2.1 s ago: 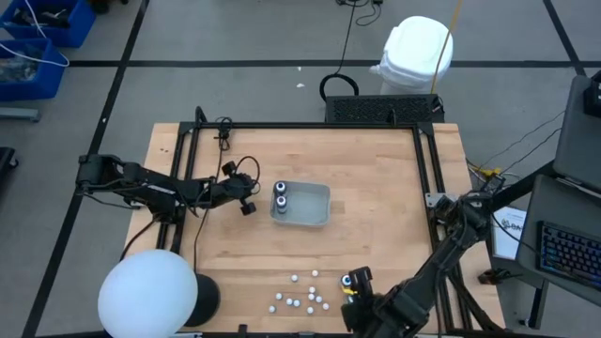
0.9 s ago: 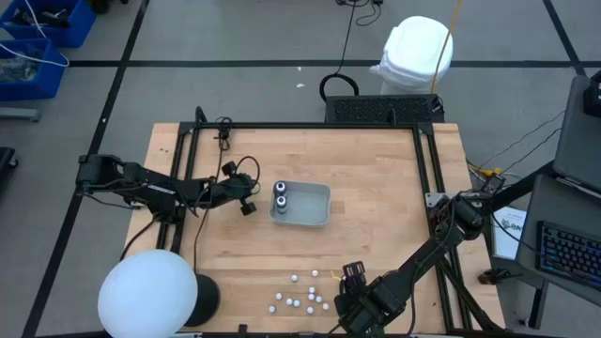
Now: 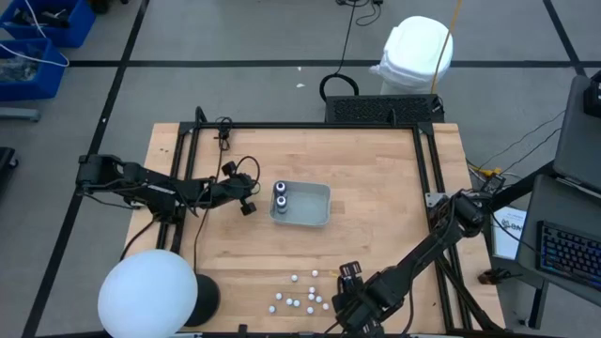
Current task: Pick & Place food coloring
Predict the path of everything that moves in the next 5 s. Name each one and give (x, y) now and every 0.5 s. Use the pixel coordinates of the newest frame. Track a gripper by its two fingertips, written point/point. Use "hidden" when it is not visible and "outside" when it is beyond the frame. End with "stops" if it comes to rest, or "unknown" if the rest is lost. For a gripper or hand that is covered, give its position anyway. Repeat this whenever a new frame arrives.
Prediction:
green food coloring bottle: hidden (337, 306) (309, 242) (304, 200) hidden hidden hidden hidden hidden hidden (292, 192)
robot's right gripper: (351, 304)/(348, 295) (345, 306)/(342, 297) (319, 241)/(318, 232) (305, 193)/(305, 186) (302, 195)/(301, 188) (294, 192)/(294, 185) (298, 193)/(297, 186) (295, 192)/(294, 185) (293, 190)/(293, 183) (291, 192)/(291, 180) (290, 188)/(290, 173)

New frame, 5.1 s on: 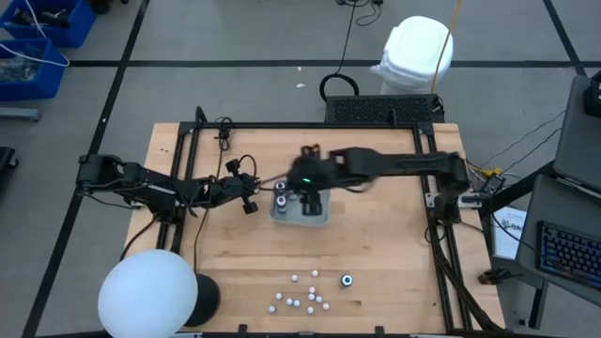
blue food coloring bottle: (346, 281) (346, 281) (346, 281) (346, 281) (346, 281) (346, 281) (346, 281) (346, 281) (340, 282) (320, 249) (300, 211)
robot's right gripper: (295, 191)/(295, 175) (342, 229)/(341, 213) (337, 264)/(335, 251) (345, 291)/(341, 271) (346, 292)/(341, 273) (345, 292)/(340, 273) (344, 293)/(340, 274) (344, 289)/(341, 277) (344, 287)/(343, 279) (312, 257)/(310, 248) (297, 203)/(297, 196)

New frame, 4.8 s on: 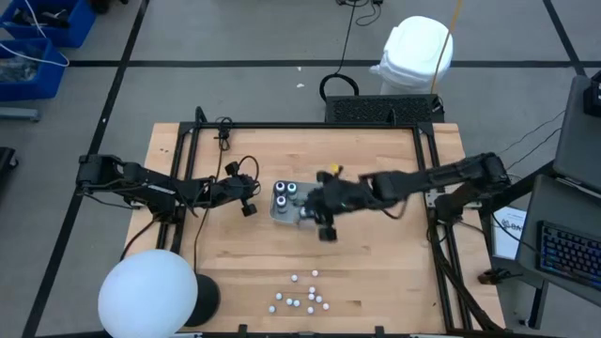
blue food coloring bottle: (304, 216) (295, 205) hidden hidden hidden hidden (292, 201) stops
robot's left gripper: (260, 182)/(261, 184) (260, 182)/(261, 184) (260, 182)/(261, 184) (260, 182)/(261, 184) (260, 182)/(261, 184) (260, 182)/(261, 184) (262, 182)/(262, 185) (265, 180)/(266, 182) (267, 180)/(268, 182) (274, 198)/(274, 201) (274, 185)/(274, 188)
robot's right gripper: (302, 216)/(302, 208) (291, 203)/(292, 196) (288, 201)/(289, 194) (288, 201)/(289, 193) (282, 199)/(284, 185) (323, 198)/(324, 185) (368, 198)/(368, 197) (383, 195)/(383, 195) (378, 201)/(378, 201) stops

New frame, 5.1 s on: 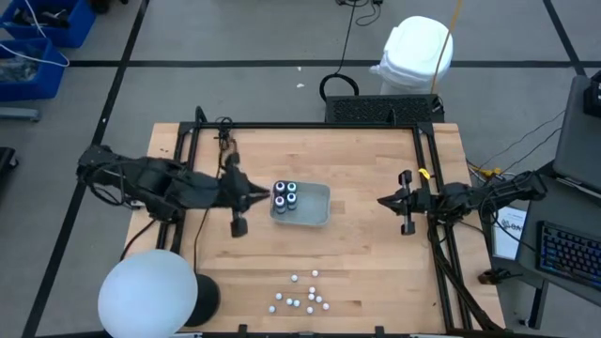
robot's left gripper: (274, 190)/(274, 194) (295, 245)/(295, 248) (302, 268)/(301, 275) (299, 271)/(297, 285) (297, 271)/(296, 285) (298, 269)/(296, 283) (298, 271)/(296, 281) (297, 275)/(297, 278) (310, 263)/(309, 266) (324, 201)/(324, 205) (324, 196)/(324, 200)

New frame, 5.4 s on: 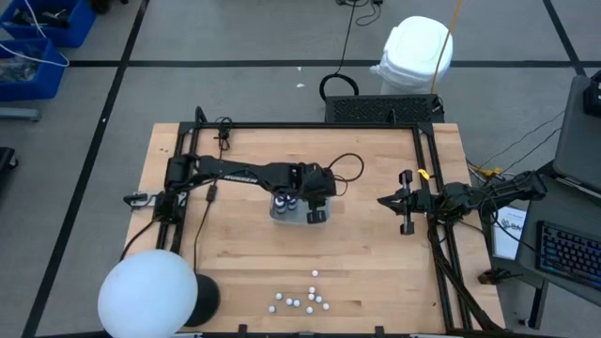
robot's left gripper: (325, 195)/(326, 199) (323, 198)/(324, 201) (322, 198)/(323, 203) (320, 195)/(321, 208) (310, 258)/(307, 270) (317, 262)/(312, 277) (318, 267)/(313, 281) (320, 268)/(316, 282) (319, 270)/(316, 280) (317, 269)/(315, 273) (323, 215)/(323, 219)

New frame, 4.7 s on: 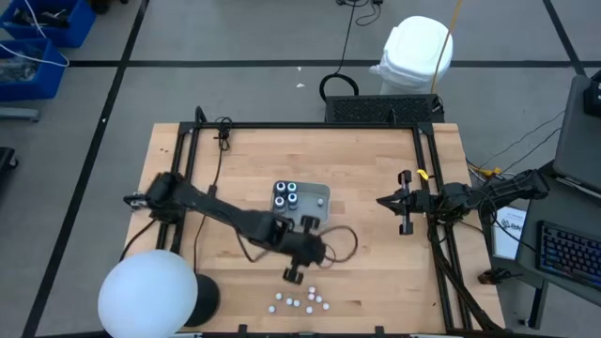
robot's left gripper: (320, 251)/(318, 255) (323, 207)/(323, 212) (321, 202)/(322, 206) (321, 205)/(321, 209) (319, 206)/(320, 210) (320, 201)/(320, 210) (320, 219)/(319, 232) (293, 266)/(291, 279) (282, 287)/(281, 300) stops

